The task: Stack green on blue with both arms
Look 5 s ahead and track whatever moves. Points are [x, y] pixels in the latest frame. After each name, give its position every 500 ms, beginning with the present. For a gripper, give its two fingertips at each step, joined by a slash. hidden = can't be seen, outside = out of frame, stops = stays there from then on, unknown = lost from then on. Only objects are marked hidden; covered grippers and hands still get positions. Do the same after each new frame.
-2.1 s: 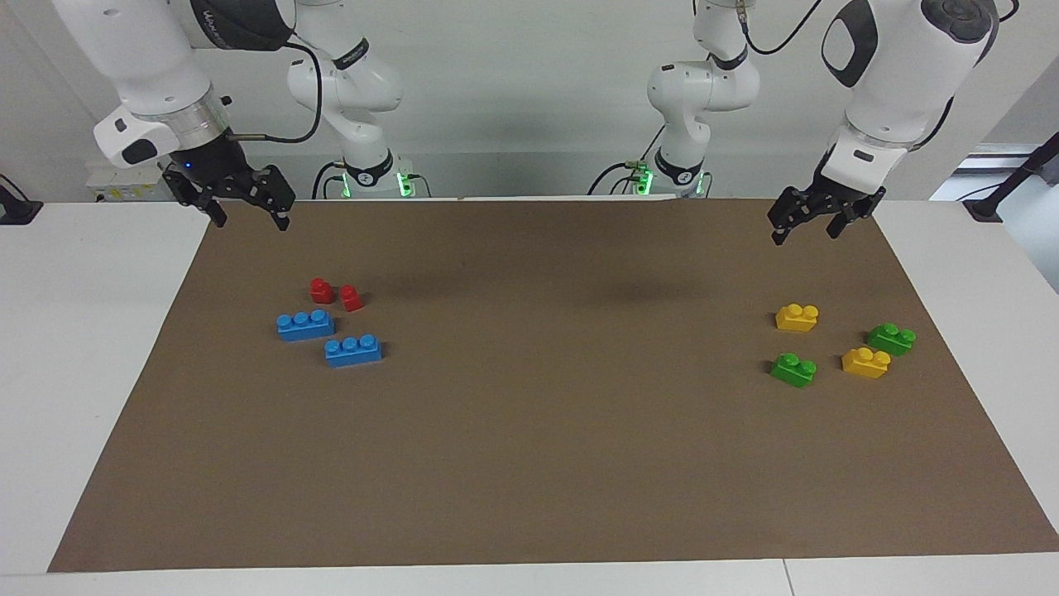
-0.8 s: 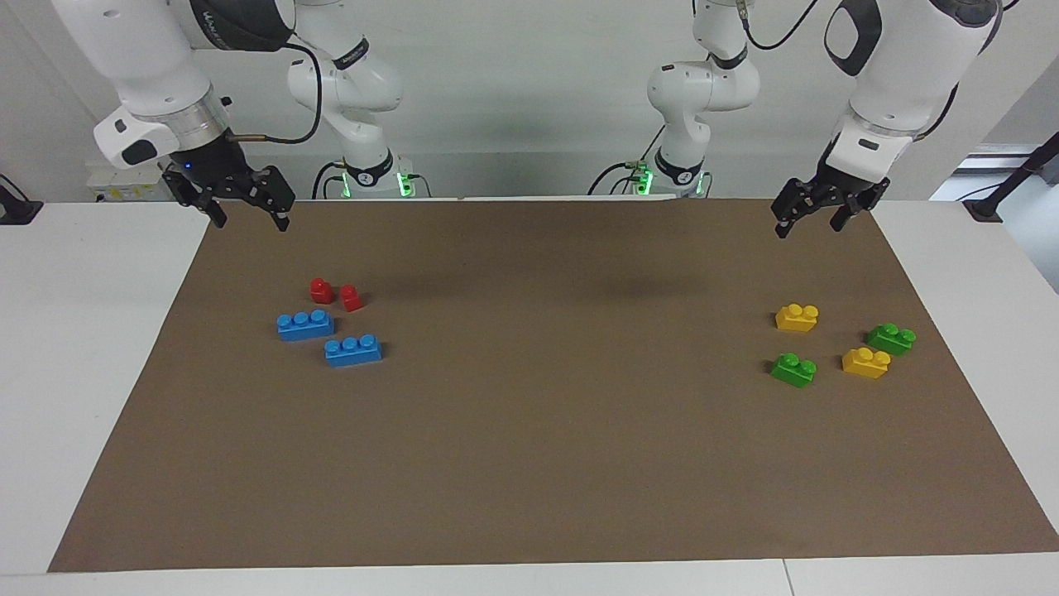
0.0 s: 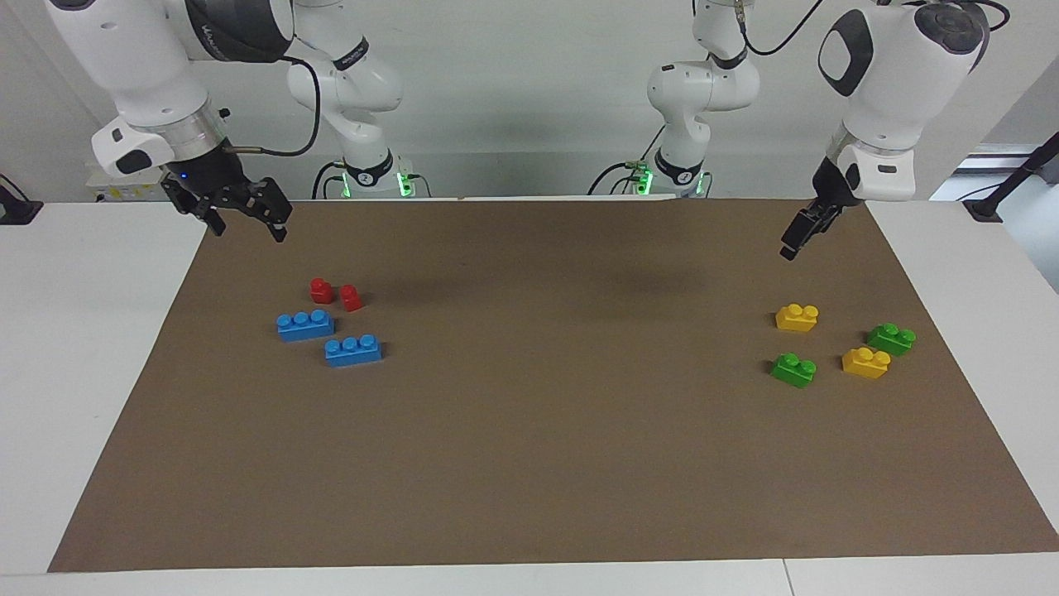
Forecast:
green brick: [793, 369] [793, 369] [793, 369] [793, 369] [793, 369] [793, 369] [793, 369] [793, 369] [792, 370] [789, 366] [774, 335]
robot's left gripper: [791, 254]/[821, 228] [798, 288]/[821, 259] [803, 325]/[822, 294] [815, 355]/[826, 321] [819, 381]/[823, 344] [816, 395]/[817, 358] [807, 396]/[809, 359] [808, 398]/[809, 362] [805, 391]/[805, 376] [802, 389]/[803, 375] [790, 355]/[789, 340]
robot's right gripper: [223, 231]/[280, 236] [265, 264]/[293, 293] [298, 288]/[297, 332] [303, 302]/[301, 345] [313, 309]/[310, 352] [320, 315]/[318, 356] [325, 324]/[323, 365] [329, 331]/[327, 371] [331, 336]/[329, 375] [342, 341]/[339, 376] [341, 351]/[339, 372]

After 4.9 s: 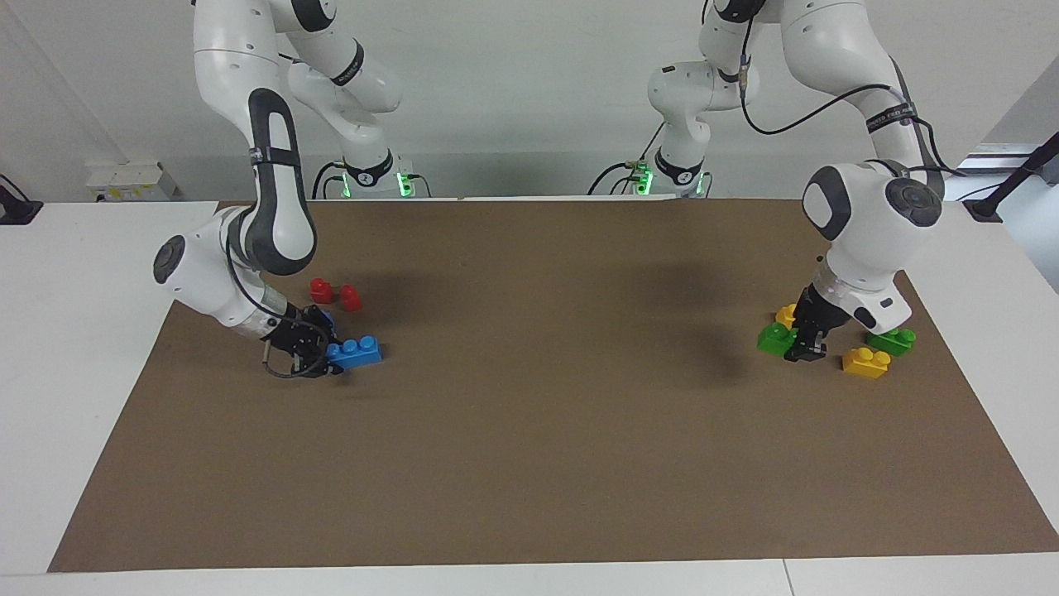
long blue brick: [352, 353] [353, 356] [360, 356] [406, 353] [474, 336] [521, 329] [561, 320] [573, 317] stops
green brick: [779, 339] [738, 309] [686, 298] [635, 288] [632, 286] [632, 286] [626, 285] [614, 283] [607, 284] [592, 293] [590, 297]
robot's left gripper: [795, 359]/[794, 344] [754, 327]/[753, 312] [694, 313]/[691, 298] [653, 302]/[648, 287] [651, 301]/[645, 286] [651, 301]/[645, 286] [644, 299]/[639, 284] [631, 297]/[627, 283] [620, 301]/[617, 287] [608, 308]/[606, 295] [605, 313]/[603, 301]
robot's right gripper: [343, 350]/[340, 372] [334, 355]/[332, 370] [338, 355]/[336, 370] [384, 353]/[382, 369] [455, 332]/[454, 348] [509, 329]/[508, 343] [544, 314]/[543, 328] [552, 314]/[550, 327] stops

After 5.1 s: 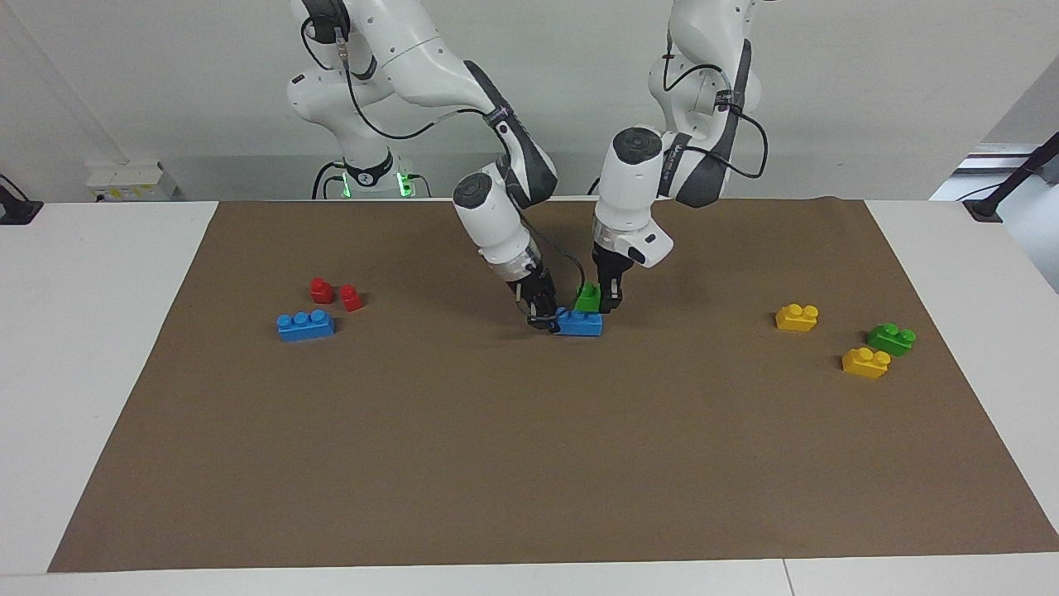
robot's left gripper: [604, 314]/[602, 301] [600, 315]/[597, 303] [602, 318]/[599, 306] [601, 320]/[598, 308] [600, 324]/[598, 313] [612, 333]/[605, 303] [667, 338]/[655, 307] [694, 338]/[691, 304] [722, 327]/[732, 291] [763, 299]/[786, 267] [770, 251]/[813, 233]
robot's right gripper: [558, 319]/[557, 332] [558, 319]/[557, 332] [558, 319]/[557, 332] [558, 319]/[557, 332] [558, 319]/[557, 332] [558, 319]/[556, 332] [558, 319]/[556, 332] [551, 321]/[548, 339] [528, 319]/[521, 355] [458, 314]/[464, 350] [374, 307]/[400, 333]

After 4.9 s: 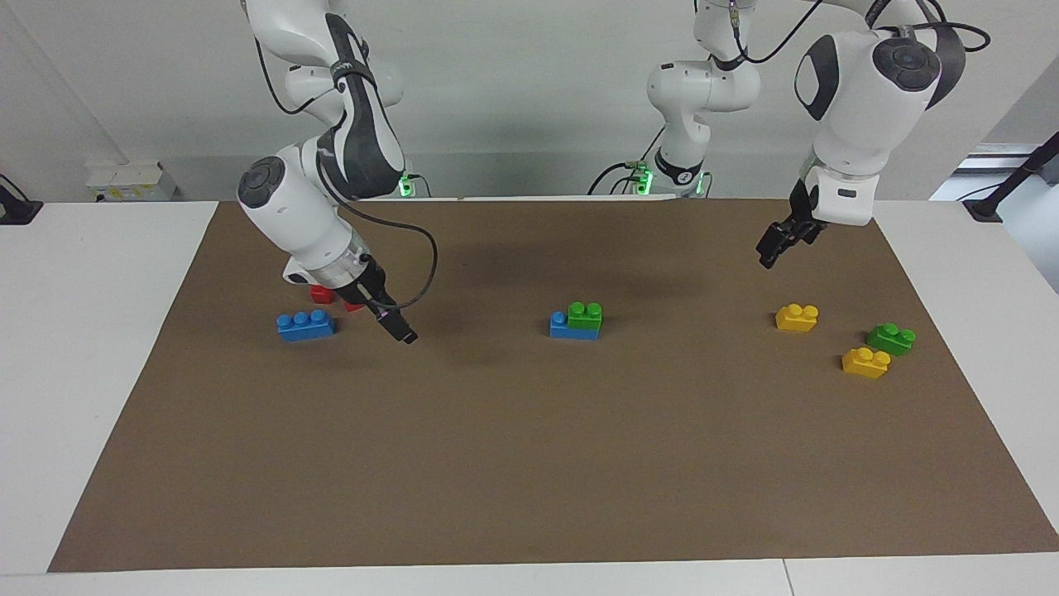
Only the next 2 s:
robot's left gripper: [770, 263]/[807, 240] [775, 222]/[826, 214] [779, 220]/[831, 217] [775, 242]/[826, 240] [778, 239]/[829, 237]
robot's right gripper: [392, 309]/[411, 339] [324, 288]/[365, 303] [285, 237]/[339, 240] [254, 218]/[312, 218] [245, 219]/[303, 221]

